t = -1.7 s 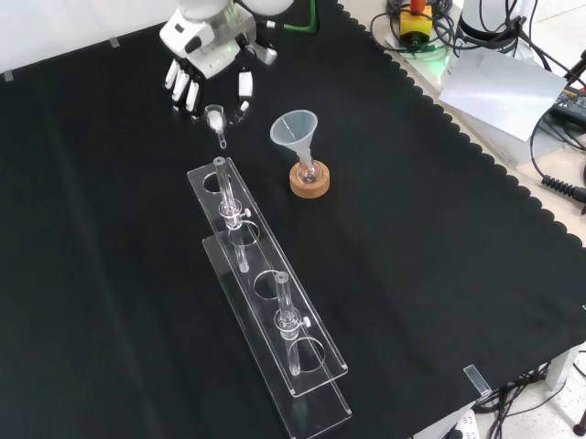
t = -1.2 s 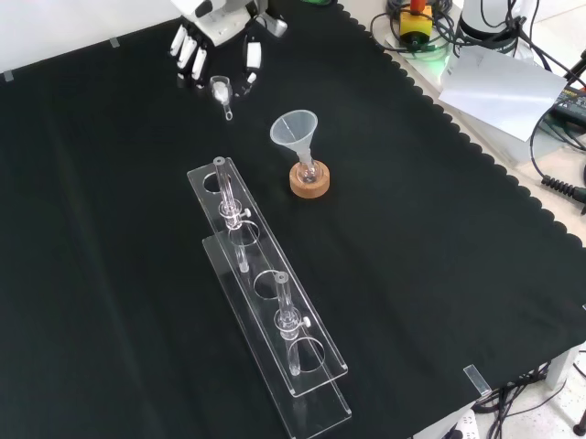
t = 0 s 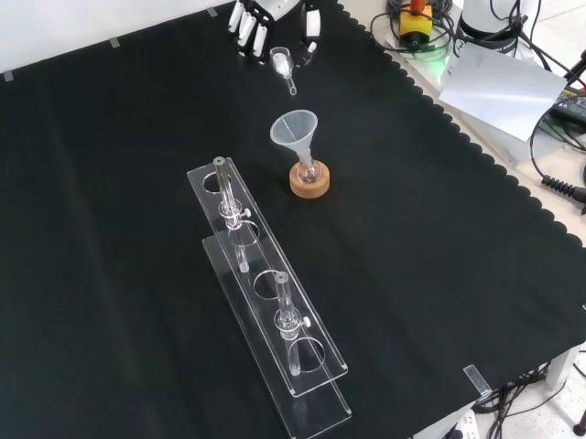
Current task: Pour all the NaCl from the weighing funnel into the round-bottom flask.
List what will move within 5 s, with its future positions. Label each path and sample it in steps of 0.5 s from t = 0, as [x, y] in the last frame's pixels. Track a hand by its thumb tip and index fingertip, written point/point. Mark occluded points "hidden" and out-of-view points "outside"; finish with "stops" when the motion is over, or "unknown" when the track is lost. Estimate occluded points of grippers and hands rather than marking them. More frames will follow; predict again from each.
glass weighing funnel: [283, 67] [283, 74] [283, 80] [283, 81] [283, 81] [283, 83] [283, 84] [282, 86] stops
five-fingered robot hand: [300, 64]/[262, 63] [301, 69]/[261, 72] [301, 75]/[261, 81] [301, 75]/[261, 83] [301, 76]/[262, 85] [301, 77]/[262, 87] [301, 78]/[262, 88] [301, 79]/[262, 90] stops

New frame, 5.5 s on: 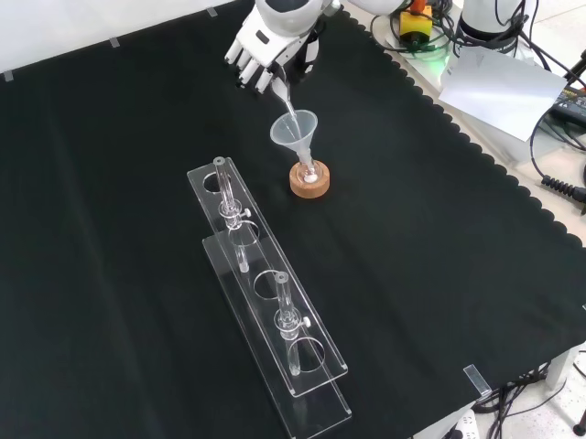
five-fingered robot hand: [300, 80]/[262, 92] [301, 80]/[264, 93] [302, 80]/[266, 94] [303, 80]/[267, 94] stops

